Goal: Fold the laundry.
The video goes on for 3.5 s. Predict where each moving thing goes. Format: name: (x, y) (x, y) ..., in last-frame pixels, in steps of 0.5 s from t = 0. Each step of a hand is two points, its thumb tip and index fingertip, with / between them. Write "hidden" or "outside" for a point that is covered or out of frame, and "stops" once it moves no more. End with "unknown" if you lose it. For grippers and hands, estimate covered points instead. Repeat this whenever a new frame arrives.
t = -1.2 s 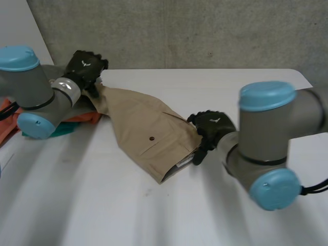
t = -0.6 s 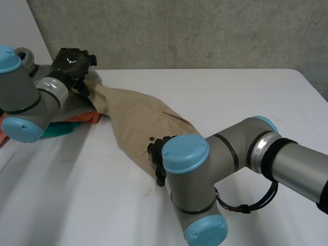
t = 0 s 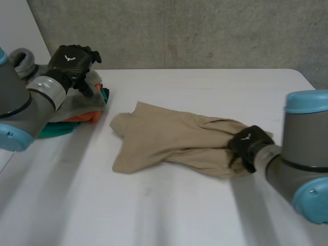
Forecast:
khaki shorts: (184, 141) (215, 139) (221, 138) (222, 132) (220, 123) (219, 114) (192, 96) (183, 112)
left black-gloved robot hand: (91, 96)/(100, 62) (130, 148)/(149, 113) (139, 143)/(157, 107) (142, 130)/(157, 98) (141, 111)/(152, 88) (140, 93)/(147, 77) (123, 87)/(128, 76) (113, 132)/(124, 114)
right black-gloved robot hand: (251, 171)/(232, 153) (288, 158)/(270, 124) (285, 132)/(270, 102) (278, 110)/(266, 84) (269, 90)/(261, 67) (259, 70)/(255, 51) (251, 77)/(245, 61) (249, 134)/(238, 106)

